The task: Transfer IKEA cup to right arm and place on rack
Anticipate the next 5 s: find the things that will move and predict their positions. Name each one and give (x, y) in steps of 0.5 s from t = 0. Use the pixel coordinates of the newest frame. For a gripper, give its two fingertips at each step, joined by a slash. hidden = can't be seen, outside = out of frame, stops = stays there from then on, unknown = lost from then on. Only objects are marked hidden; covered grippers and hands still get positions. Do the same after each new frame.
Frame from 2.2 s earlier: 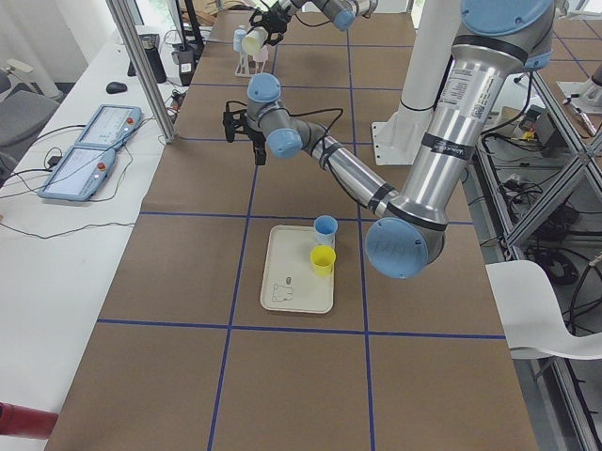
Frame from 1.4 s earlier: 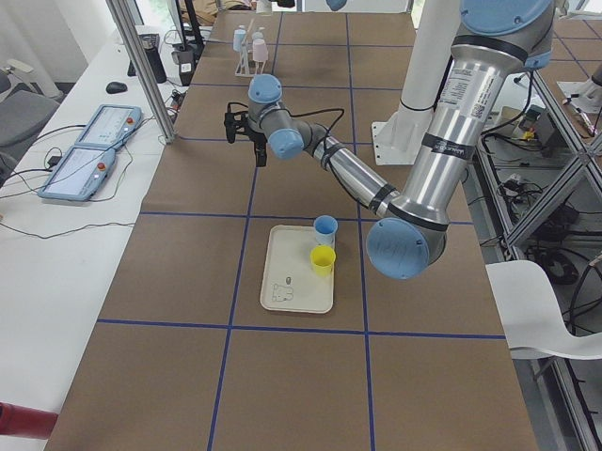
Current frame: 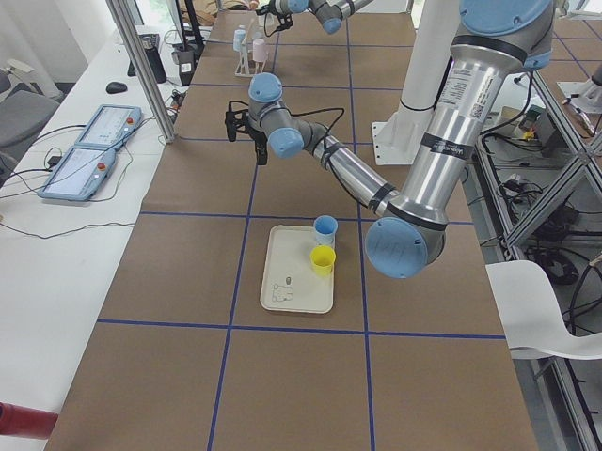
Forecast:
pale cream cup: (261, 16) (260, 19) (259, 21) (259, 24) (258, 28) (258, 32) (258, 36) stops
robot's left gripper: (259, 163)/(257, 139) (259, 162)/(257, 139) (259, 161)/(257, 137) (259, 161)/(257, 137) (259, 160)/(257, 137) (259, 160)/(257, 137) (259, 159)/(256, 136) (259, 159)/(257, 135) (258, 179)/(259, 155) (272, 228)/(276, 204) (294, 265)/(298, 240)
robot's right gripper: (268, 5)/(258, 10) (266, 7)/(256, 12) (265, 7)/(256, 13) (265, 9)/(256, 15) (264, 13)/(255, 19) (262, 15)/(252, 20) (264, 14)/(250, 21) (261, 13)/(248, 18) (266, 30)/(251, 24) (272, 50)/(257, 38) (278, 65)/(266, 54)

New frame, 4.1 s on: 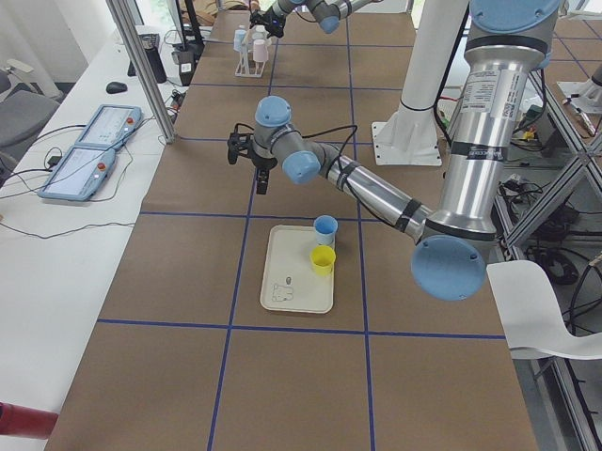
yellow cup: (323, 260) (323, 260) (323, 260) (323, 260) (323, 260) (323, 260) (323, 260) (312, 247) (282, 213) (258, 183) hidden
robot's left gripper: (259, 192)/(261, 167) (278, 241)/(282, 217) (300, 269)/(304, 244) (315, 275)/(319, 250) (318, 276)/(321, 257) (321, 270)/(322, 262) (321, 268)/(322, 265) (319, 262)/(319, 261) (291, 244)/(291, 243) (261, 174)/(261, 174) (255, 117)/(255, 117)
robot's right gripper: (268, 36)/(252, 27) (273, 55)/(259, 42) (281, 68)/(269, 57) (284, 71)/(273, 61) (285, 71)/(273, 61) (285, 71)/(273, 61) (285, 72)/(273, 62) (286, 74)/(273, 65) (282, 79)/(268, 70) (272, 87)/(257, 78) (272, 95)/(256, 86)

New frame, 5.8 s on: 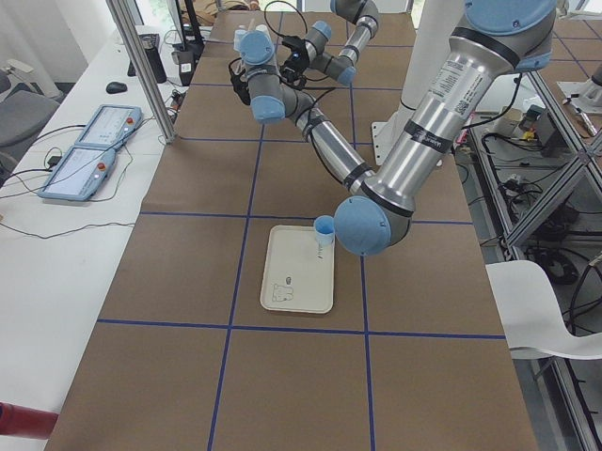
yellow cup: hidden hidden hidden hidden hidden hidden hidden (247, 59) (237, 46) (230, 37) (227, 31)
robot's left gripper: (276, 94)/(276, 94) (280, 91)/(280, 91) (281, 90)/(281, 89) (281, 88)/(281, 88) (281, 87)/(281, 87) (284, 92)/(276, 74) (276, 116)/(269, 91) (274, 138)/(267, 114) (273, 142)/(266, 118) stops
robot's right gripper: (285, 98)/(266, 88) (287, 98)/(268, 86) (287, 97)/(268, 85) (286, 96)/(268, 85) (283, 95)/(269, 85) (282, 96)/(269, 85) (269, 94)/(257, 82) (255, 70)/(244, 57) (244, 48)/(231, 39) (234, 34)/(222, 33) (228, 21)/(218, 25)

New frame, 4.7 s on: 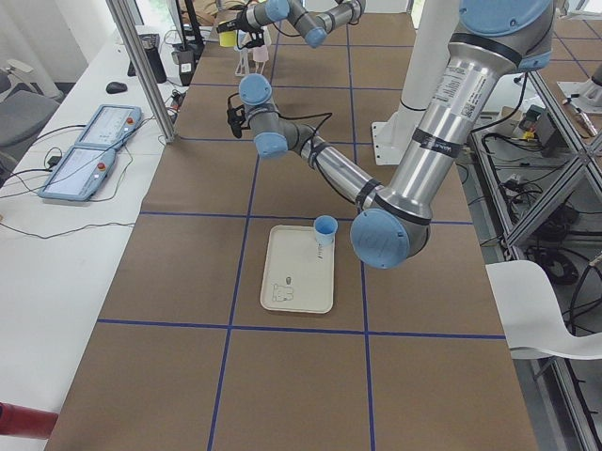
yellow cup: (228, 35) (226, 28) (226, 25) (226, 27) (227, 30) (228, 32) (230, 34) (231, 37) (233, 41) (235, 46) (236, 48)
robot's right gripper: (231, 29)/(220, 31) (228, 17)/(218, 20) (229, 16)/(219, 20) (229, 20)/(219, 24) (230, 23)/(221, 28) (232, 26)/(223, 31) stops

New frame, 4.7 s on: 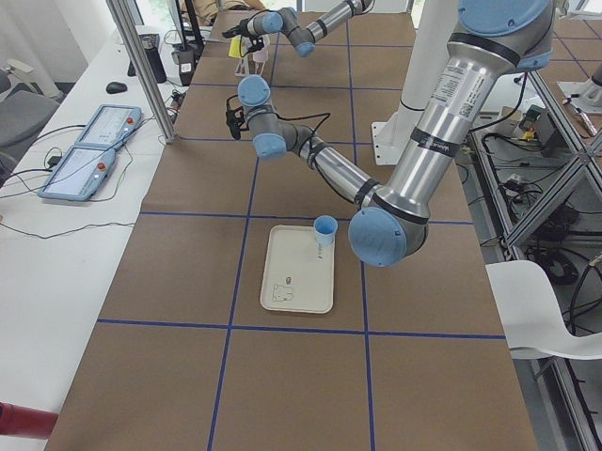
light blue cup: (325, 230) (325, 230) (325, 230) (325, 230) (325, 230) (325, 230) (325, 230) (324, 230) (323, 229) (306, 218) (284, 179)
robot's left gripper: (270, 146)/(263, 122) (269, 145)/(263, 121) (263, 156)/(260, 131) (264, 192)/(265, 167) (282, 232)/(286, 207) (307, 248)/(311, 224) (319, 247)/(322, 225) (322, 241)/(323, 233) (322, 236)/(322, 235) (304, 221)/(304, 221) (281, 174)/(280, 173)
robot's right gripper: (238, 27)/(225, 34) (232, 28)/(219, 32) (235, 39)/(220, 33) (243, 56)/(228, 41) (255, 66)/(244, 52) (272, 71)/(260, 59) (275, 72)/(263, 61) (276, 73)/(264, 62) (276, 74)/(265, 63) (276, 78)/(263, 67) (267, 86)/(253, 76)

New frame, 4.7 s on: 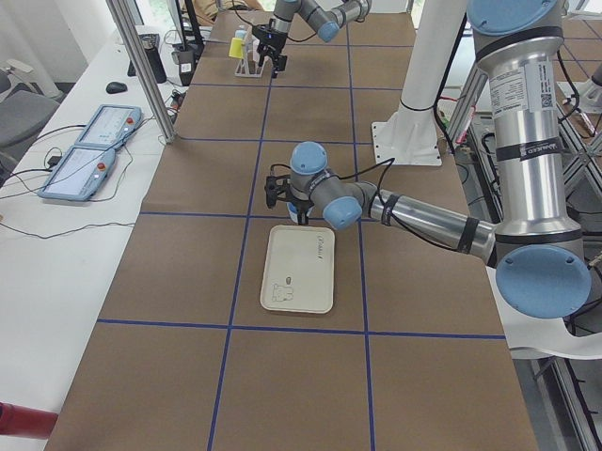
light blue cup: (297, 211) (275, 158) (254, 109) hidden hidden hidden hidden hidden hidden hidden hidden
robot's left gripper: (294, 206)/(294, 206) (273, 149)/(273, 149) (263, 110)/(263, 110) (264, 97)/(263, 97) (272, 94)/(271, 93) (277, 94)/(276, 93) (280, 91)/(280, 91) (281, 89)/(280, 89) (280, 87)/(279, 86) (284, 94)/(271, 74) (280, 105)/(268, 81)
robot's right gripper: (273, 79)/(260, 68) (265, 92)/(250, 82) (271, 98)/(254, 88) (285, 102)/(265, 91) (287, 100)/(267, 89) (285, 99)/(265, 85) (284, 98)/(264, 84) (278, 96)/(263, 86) (276, 96)/(263, 86) (275, 98)/(263, 88) (265, 97)/(253, 86)

